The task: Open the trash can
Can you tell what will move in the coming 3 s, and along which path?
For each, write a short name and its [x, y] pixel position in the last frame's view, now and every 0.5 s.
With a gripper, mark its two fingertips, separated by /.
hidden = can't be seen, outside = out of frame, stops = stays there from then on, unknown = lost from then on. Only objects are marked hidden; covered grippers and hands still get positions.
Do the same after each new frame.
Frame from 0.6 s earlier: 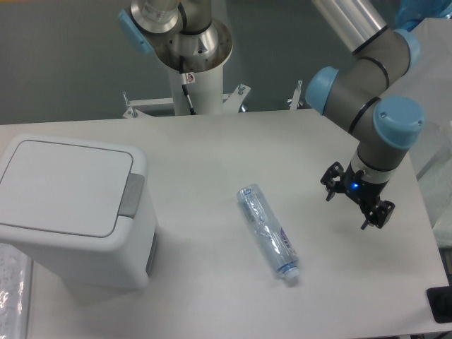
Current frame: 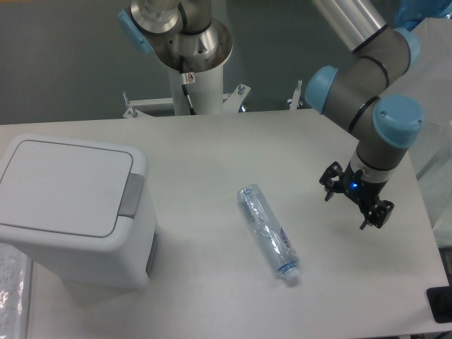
white trash can lid: [64, 187] [64, 187] [64, 187] [64, 187] [58, 183] [28, 165] [11, 155]
gripper: [365, 225]/[332, 199] [329, 242]/[289, 222] [284, 248]/[236, 234] [217, 228]/[164, 213] [190, 209]/[139, 194] [190, 214]/[139, 199] [200, 213]/[148, 198]

